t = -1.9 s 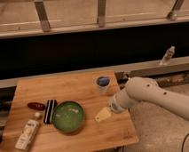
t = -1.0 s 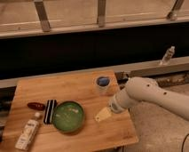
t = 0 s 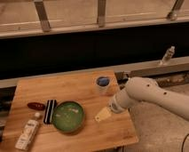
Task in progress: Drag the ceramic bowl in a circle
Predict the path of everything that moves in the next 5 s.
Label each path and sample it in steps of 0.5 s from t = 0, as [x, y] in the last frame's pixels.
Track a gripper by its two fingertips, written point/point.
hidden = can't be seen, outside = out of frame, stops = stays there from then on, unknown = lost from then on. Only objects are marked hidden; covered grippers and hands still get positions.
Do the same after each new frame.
green ceramic bowl: [69, 117] [69, 117] [69, 117] [69, 117] [69, 117] [69, 117] [69, 117] [69, 117] [68, 118] [66, 120] [73, 120]
robot's right gripper: [95, 119]/[109, 106] [94, 119]/[107, 104] [85, 117]/[98, 101] [84, 117]/[97, 101] [71, 115]/[83, 100] [69, 115]/[80, 100] [70, 118]/[82, 102] [75, 113]/[87, 99] [70, 115]/[82, 102] [72, 115]/[77, 109] [77, 112]/[78, 112]

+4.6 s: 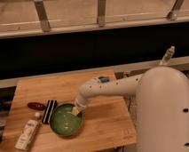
green ceramic bowl: [66, 120] [75, 120] [83, 121] [84, 118] [69, 112] [56, 114] [63, 124] [77, 131] [83, 128] [81, 120] [67, 116]
robot's right gripper: [73, 115]/[77, 110] [80, 113]/[80, 112] [95, 111]/[96, 110] [94, 108]/[94, 107] [76, 99]/[77, 98] [60, 101]/[60, 100] [64, 109]/[65, 108] [83, 118]/[84, 117] [96, 118]/[96, 118] [89, 110]/[90, 109] [72, 103]/[73, 103]

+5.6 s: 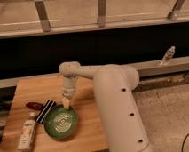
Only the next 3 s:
green ceramic bowl: [61, 122] [75, 127] [88, 125] [84, 121] [73, 116] [67, 116] [64, 116]
robot's right gripper: [66, 109]/[67, 109] [81, 115]/[82, 115] [96, 115]/[97, 114] [92, 110]/[92, 109] [72, 105]/[75, 101] [63, 107]/[69, 97] [70, 109]/[76, 98]

